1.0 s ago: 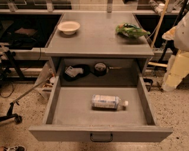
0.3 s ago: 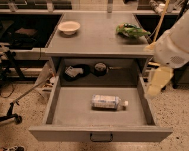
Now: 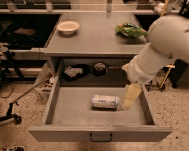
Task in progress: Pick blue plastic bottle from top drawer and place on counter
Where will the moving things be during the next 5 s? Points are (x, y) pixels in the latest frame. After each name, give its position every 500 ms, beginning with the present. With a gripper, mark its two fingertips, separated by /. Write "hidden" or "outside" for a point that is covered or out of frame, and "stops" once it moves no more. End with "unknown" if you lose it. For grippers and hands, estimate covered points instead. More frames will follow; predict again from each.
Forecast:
clear plastic bottle with blue label: (108, 102) (108, 102) (108, 102) (108, 102) (108, 102) (109, 100) (112, 96) (115, 91) (126, 78) (132, 57) (134, 35)
robot gripper with yellow fingers: (124, 109)/(122, 68) (108, 111)/(110, 80) (102, 103)/(105, 79) (103, 107)/(107, 82) (104, 113)/(108, 88) (105, 113)/(109, 89) (108, 106)/(112, 88) (112, 100)/(116, 86) (122, 86)/(126, 73) (127, 65)/(132, 52) (128, 43)/(134, 29)

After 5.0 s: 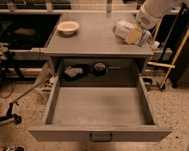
clear plastic bottle with blue label: (134, 35) (120, 31) (105, 28) (104, 30) (104, 30) (101, 35) stops
robot gripper with yellow fingers: (128, 43)/(134, 29) (114, 39)/(120, 27) (100, 36)/(107, 24) (98, 37)/(106, 26) (98, 37)/(106, 27) (97, 41)/(104, 32) (97, 43)/(104, 33) (96, 43)/(104, 33) (96, 43)/(104, 32) (90, 46)/(108, 26) (92, 42)/(110, 22)

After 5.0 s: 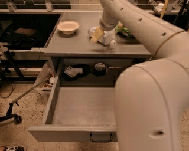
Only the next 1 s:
robot gripper with yellow fingers: (92, 42)/(110, 22) (102, 32)/(117, 12) (114, 24)/(125, 4)

